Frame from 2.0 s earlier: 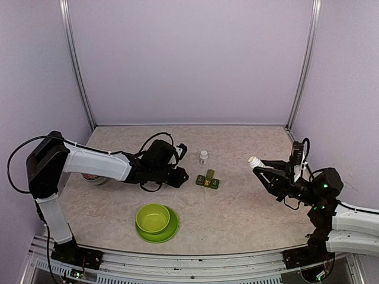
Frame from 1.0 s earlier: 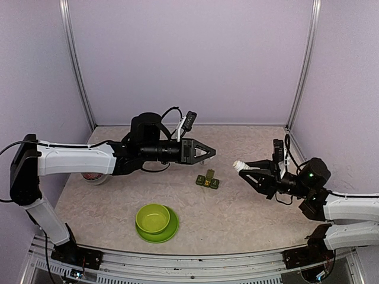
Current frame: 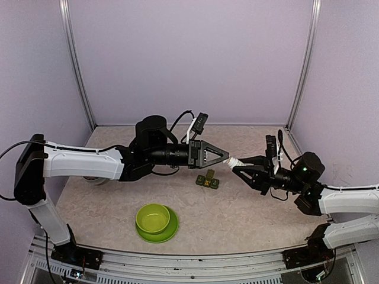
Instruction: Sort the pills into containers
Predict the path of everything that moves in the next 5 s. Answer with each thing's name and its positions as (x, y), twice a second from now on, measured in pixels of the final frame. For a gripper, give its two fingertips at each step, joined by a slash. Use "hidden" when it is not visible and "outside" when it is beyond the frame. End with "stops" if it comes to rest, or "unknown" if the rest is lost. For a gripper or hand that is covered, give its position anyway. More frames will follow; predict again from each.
white pill bottle: (235, 164) (235, 163) (233, 162) (231, 159) (233, 157) (233, 155) (230, 157) (227, 157) (224, 156) (213, 163) (210, 165)
white bottle cap: (226, 160) (227, 159) (227, 158) (225, 156) (226, 152) (227, 151) (224, 153) (222, 153) (219, 152) (208, 160) (205, 162)
robot's left gripper: (226, 157)/(228, 156) (227, 156)/(228, 155) (226, 156)/(228, 155) (224, 155)/(226, 153) (226, 155)/(229, 153) (222, 154)/(230, 150) (219, 149)/(228, 145) (221, 151)/(230, 146) (220, 150)/(230, 145) stops
robot's right gripper: (233, 169)/(234, 164) (233, 168)/(233, 162) (230, 166)/(231, 161) (226, 163)/(229, 158) (226, 162)/(228, 156) (229, 159)/(231, 154) (227, 162)/(230, 157) (225, 161)/(228, 156) (220, 160)/(223, 155) (208, 168)/(211, 163) (209, 168)/(212, 162)

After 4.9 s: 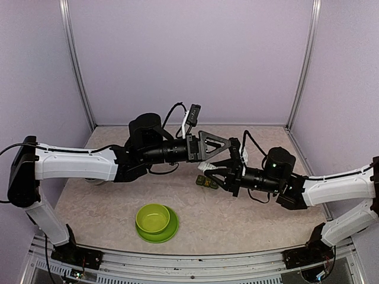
white pill bottle: (207, 168) (218, 157) (216, 158) (207, 164) (217, 158) (224, 158) (224, 157) (218, 160) (225, 157) stops
white bottle cap: (202, 166) (213, 153) (210, 153) hidden (215, 151) (218, 154) (218, 154) (213, 157) (220, 154) stops
robot's left gripper: (221, 147)/(230, 143) (219, 149)/(228, 145) (215, 151)/(226, 148) (214, 151)/(225, 148) (212, 150)/(224, 148) (218, 148)/(226, 145) (218, 152)/(226, 148) (215, 155)/(223, 151) (215, 154)/(222, 151) (217, 156)/(222, 153) (219, 156)/(221, 154)
robot's right gripper: (205, 172)/(207, 167) (221, 153)/(224, 148) (212, 162)/(216, 157) (200, 170)/(203, 165) (213, 162)/(216, 156) (221, 162)/(225, 156) (221, 161)/(225, 155) (213, 165)/(217, 159) (222, 161)/(226, 154) stops

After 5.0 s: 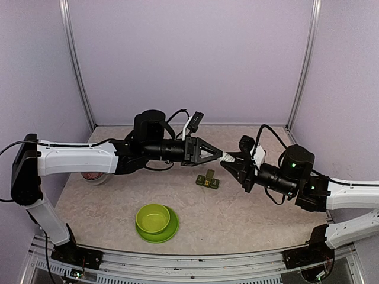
white pill bottle: (226, 159) (226, 161) (225, 162) (223, 159) (202, 151) (178, 151) (164, 158) (152, 159) hidden hidden hidden
white bottle cap: (221, 156) (221, 158) (220, 158) (217, 154) (197, 147) (175, 148) (163, 155) hidden hidden hidden hidden
robot's left gripper: (219, 156)/(221, 154) (219, 158)/(220, 157) (220, 159)/(220, 159) (216, 155)/(217, 156) (193, 144)/(195, 144) (169, 147)/(173, 147) (157, 154)/(161, 154) (147, 154)/(151, 154) (137, 149)/(142, 149) (129, 149)/(134, 149) (128, 150)/(134, 151)
robot's right gripper: (221, 163)/(225, 157) (222, 165)/(225, 159) (222, 166)/(224, 163) (218, 173)/(229, 162) (228, 167)/(245, 155) (231, 171)/(248, 161) (230, 173)/(248, 164) (230, 175)/(247, 165) (230, 178)/(248, 168) stops

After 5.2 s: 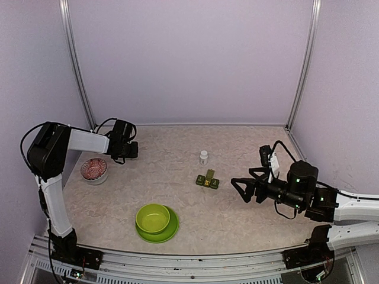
robot's left gripper: (127, 151)/(134, 151) (124, 148)/(141, 148) (137, 142)/(157, 143) (166, 154)/(183, 159) (183, 171)/(198, 176) (188, 175)/(200, 179) (192, 179)/(201, 181) (195, 181)/(201, 182) (197, 180)/(203, 181) stops
robot's right gripper: (232, 180)/(250, 171) (231, 181)/(249, 172) (229, 170)/(247, 165) (224, 166)/(240, 167) (212, 167)/(226, 170) (210, 169)/(223, 174) (209, 168)/(221, 172) (208, 167)/(218, 172) (207, 168)/(216, 173) (206, 167)/(214, 172) (206, 170)/(213, 174)

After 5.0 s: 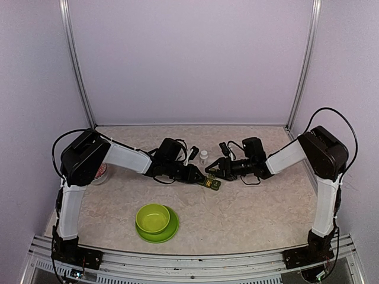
robot's left gripper: (199, 179)/(203, 179) (199, 178)/(203, 179) (199, 178)/(203, 178) (199, 179)/(203, 179) (198, 179)/(202, 179) (190, 173)/(199, 173) (189, 155)/(200, 163) (200, 162)/(203, 179) (201, 176)/(202, 190) (203, 175)/(204, 187) (205, 178)/(205, 186)
robot's right gripper: (206, 170)/(213, 174) (206, 169)/(211, 173) (204, 178)/(207, 179) (203, 184)/(206, 185) (205, 188)/(208, 189) (202, 173)/(208, 173) (215, 170)/(223, 168) (224, 171)/(231, 169) (227, 173)/(235, 172) stops

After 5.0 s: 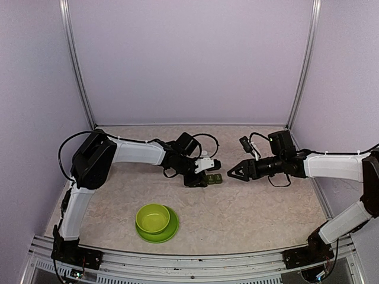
green pill organizer: (211, 179) (214, 177) (221, 177) (224, 181) (222, 182) (221, 182) (223, 178) stops
robot's left gripper: (205, 178)/(205, 186) (204, 178)/(205, 187) (215, 177)/(216, 187) (216, 179)/(217, 189) (216, 180)/(216, 190) (209, 174)/(212, 198) (211, 168)/(215, 194) (216, 165)/(219, 186) (217, 168)/(218, 184) (218, 172)/(219, 184) (216, 168)/(218, 184)
robot's right gripper: (229, 173)/(236, 172) (230, 176)/(238, 176) (227, 176)/(232, 181) (226, 178)/(229, 183) (224, 182)/(225, 184) (224, 182)/(225, 184) (227, 176)/(227, 179) stops

